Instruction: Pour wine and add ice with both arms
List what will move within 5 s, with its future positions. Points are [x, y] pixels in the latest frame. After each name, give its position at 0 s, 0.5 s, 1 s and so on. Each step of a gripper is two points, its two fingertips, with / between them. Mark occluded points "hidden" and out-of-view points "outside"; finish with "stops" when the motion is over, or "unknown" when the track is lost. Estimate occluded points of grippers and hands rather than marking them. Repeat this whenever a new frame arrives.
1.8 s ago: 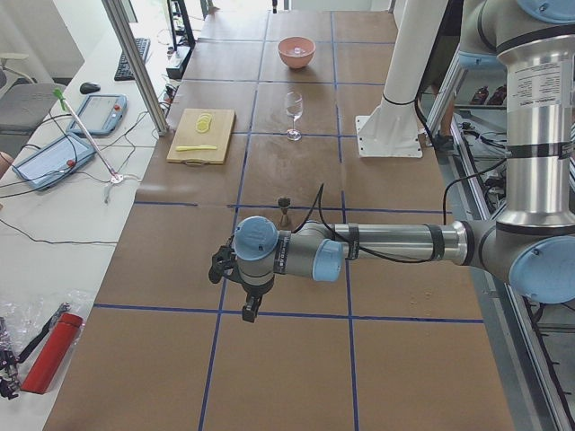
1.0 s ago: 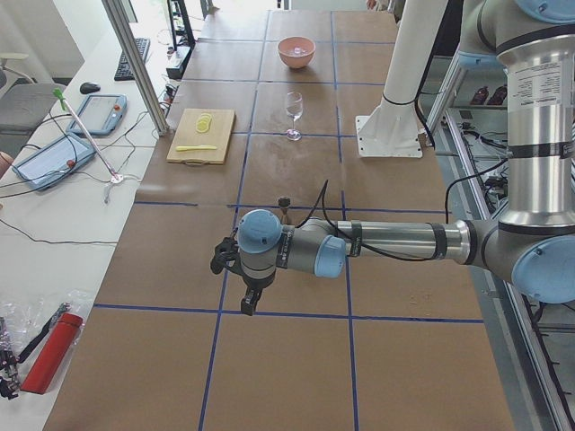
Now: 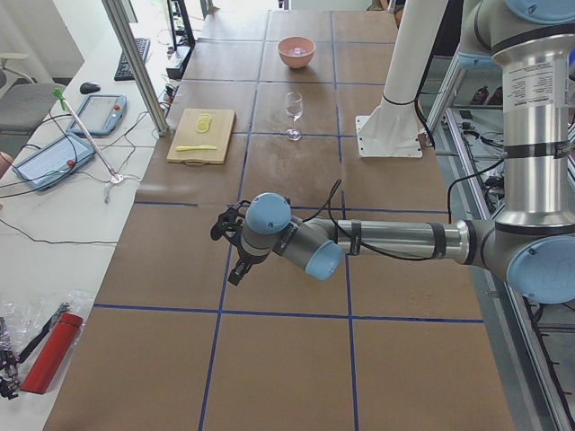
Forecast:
robot's left gripper: [237, 280]/[256, 256] [248, 252]/[262, 230] [276, 249]/[285, 227] [293, 240]/[300, 219] [299, 230]/[306, 209] [297, 222]/[302, 203] [294, 221]/[298, 202] [289, 222]/[293, 203] [283, 225]/[286, 206] [280, 225]/[283, 208] [279, 223]/[281, 210]

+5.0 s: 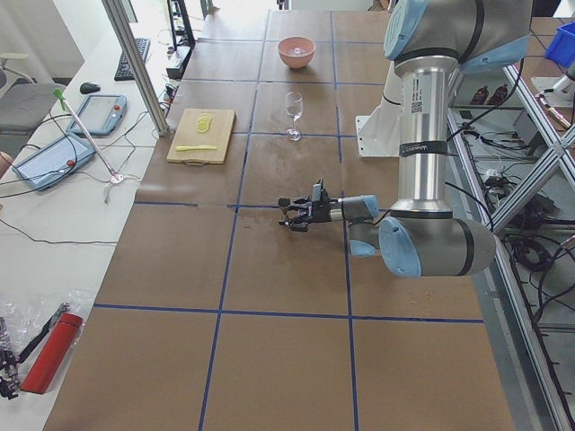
steel jigger: [284, 211] [283, 209] [282, 207] [283, 189] [283, 157] [285, 131] [288, 115] [289, 106] [289, 104] [287, 103] [285, 101]
robot's left gripper: [279, 223]/[281, 210] [278, 219]/[279, 213] [278, 215]/[279, 211] [278, 200]/[279, 196] [277, 163]/[279, 159] [279, 135]/[281, 132] [286, 117]/[289, 115] [285, 110]/[288, 110] [283, 109]/[287, 109] [282, 109]/[286, 110] [281, 104]/[284, 106]

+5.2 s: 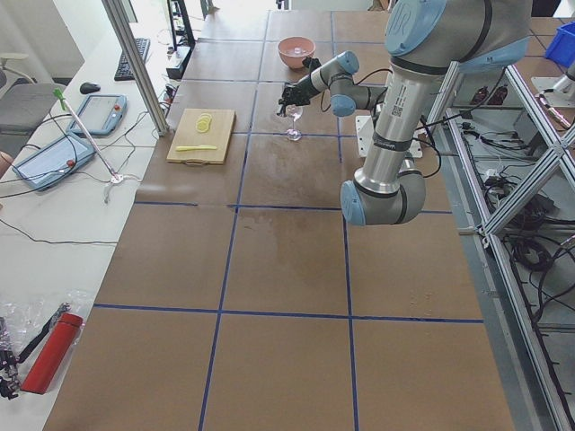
steel jigger: [285, 101] [283, 101] [282, 99] [281, 98] [280, 97] [280, 128] [280, 162] [278, 190] [277, 214] [279, 223] [281, 223]
robot's left gripper: [280, 105]/[283, 107] [277, 104]/[281, 107] [276, 104]/[279, 108] [275, 102]/[279, 106] [274, 101]/[278, 104] [275, 115]/[279, 115] [276, 160]/[279, 158] [274, 201]/[276, 198] [275, 224]/[277, 219] [279, 230]/[280, 225] [277, 225]/[279, 221]
robot's right gripper: [280, 13]/[279, 9] [280, 13]/[278, 9] [281, 13]/[279, 8] [281, 13]/[279, 9] [279, 13]/[278, 9] [279, 19]/[279, 15] [278, 29]/[279, 24] stops

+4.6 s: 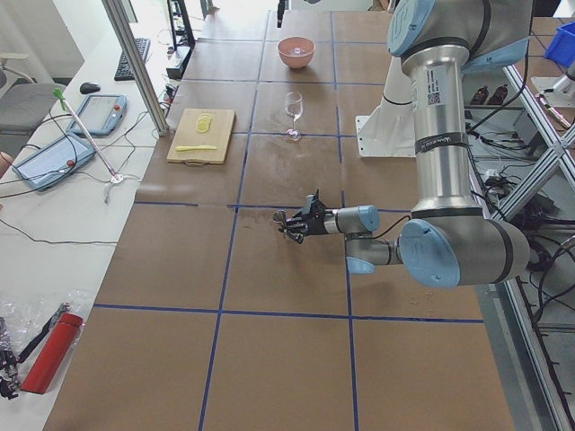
robot's left gripper: [279, 230]/[281, 225] [277, 224]/[278, 220] [278, 220]/[280, 216] [278, 221]/[281, 215] [279, 224]/[283, 214] [288, 234]/[297, 217] [304, 246]/[315, 230] [297, 269]/[309, 252] [274, 284]/[288, 262] [268, 287]/[279, 261] [267, 286]/[278, 260]
robot's right gripper: [280, 32]/[281, 27] [280, 32]/[281, 27] [280, 32]/[281, 27] [280, 32]/[281, 27] [280, 32]/[281, 27] [280, 32]/[281, 27] [281, 32]/[282, 27] [286, 33]/[287, 28] [294, 43]/[295, 37] [295, 50]/[299, 43] [298, 56]/[303, 49]

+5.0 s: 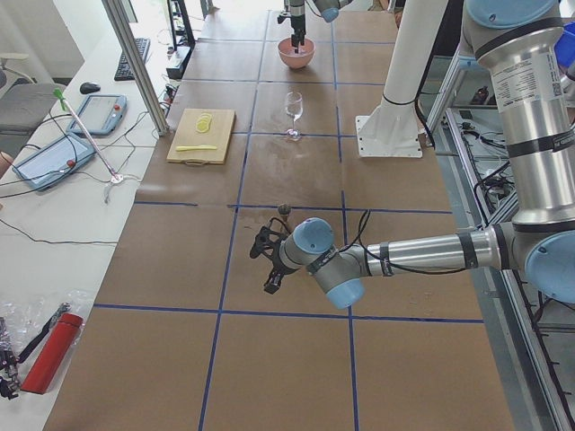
ice cube: [296, 51] [295, 49] [294, 47] [290, 47] [284, 59] [291, 87] [292, 90] [293, 97] [294, 107] stops
robot's left gripper: [267, 286]/[278, 260] [266, 285]/[278, 259] [266, 284]/[278, 259] [266, 283]/[278, 258] [265, 281]/[277, 256] [264, 281]/[277, 256] [265, 281]/[277, 256] [265, 281]/[276, 255] [265, 282]/[277, 257] [264, 286]/[276, 261] [250, 285]/[262, 258]
robot's right gripper: [298, 56]/[303, 49] [298, 58]/[302, 52] [298, 56]/[299, 54] [290, 46]/[291, 45] [283, 66]/[285, 65] [291, 90]/[293, 89] [293, 95]/[295, 94] [291, 95]/[298, 92] [281, 83]/[291, 80] [270, 51]/[278, 45] [268, 21]/[271, 15]

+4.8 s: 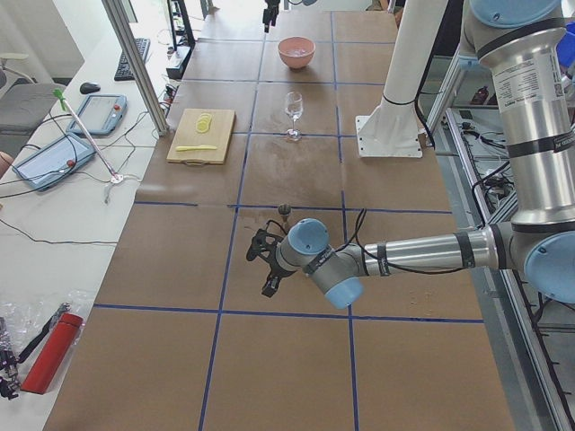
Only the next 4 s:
robot's left gripper: [263, 288]/[275, 263] [229, 283]/[242, 256] [231, 291]/[241, 261] [231, 295]/[244, 265] [228, 289]/[242, 260] [234, 295]/[247, 265] [240, 303]/[252, 273] [242, 299]/[254, 269] [251, 302]/[261, 271]
robot's right gripper: [267, 32]/[273, 26] [270, 15]/[271, 9] [272, 12]/[272, 5] [273, 12]/[272, 4] [274, 13]/[273, 5] [274, 14]/[274, 7] [276, 14]/[276, 7] [278, 17]/[278, 10] [279, 19]/[279, 12]

